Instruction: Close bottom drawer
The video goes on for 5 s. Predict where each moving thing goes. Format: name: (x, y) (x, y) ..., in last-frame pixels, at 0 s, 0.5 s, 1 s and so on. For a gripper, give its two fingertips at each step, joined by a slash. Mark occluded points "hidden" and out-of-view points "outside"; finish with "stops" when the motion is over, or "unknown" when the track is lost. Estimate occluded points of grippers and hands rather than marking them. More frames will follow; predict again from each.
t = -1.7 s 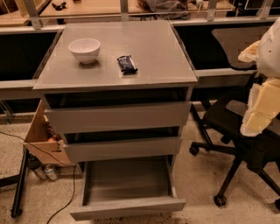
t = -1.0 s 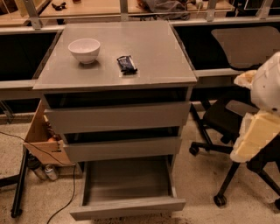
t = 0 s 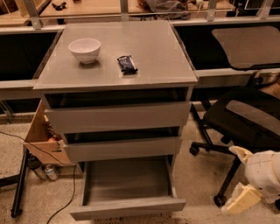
white gripper with yellow fingers: (230, 148)/(223, 210) (214, 157)/(208, 207) (205, 171)/(201, 212) (201, 187)/(198, 221) (199, 197)/(198, 222) (197, 202)/(197, 222) (197, 205)/(195, 222) (197, 209)/(192, 222) (192, 213)/(186, 222) (186, 215)/(181, 221) (178, 214)/(178, 219)

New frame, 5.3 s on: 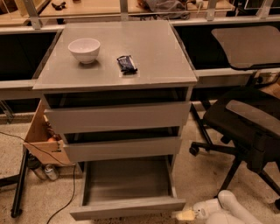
gray wooden drawer: (127, 187) (127, 185) (127, 182) (126, 180) (126, 176) (126, 173) (126, 168) (126, 164) (125, 161) (125, 159) (125, 158)
white gripper with yellow fingers: (173, 213)/(176, 217) (173, 211)/(174, 209) (171, 209)/(171, 206) (170, 206)/(169, 203) (167, 200)/(165, 197) (165, 194)/(164, 191) (164, 188)/(164, 185) (165, 182)/(164, 180) (164, 179)/(164, 176) (164, 175)/(164, 173) (165, 174)/(164, 172)

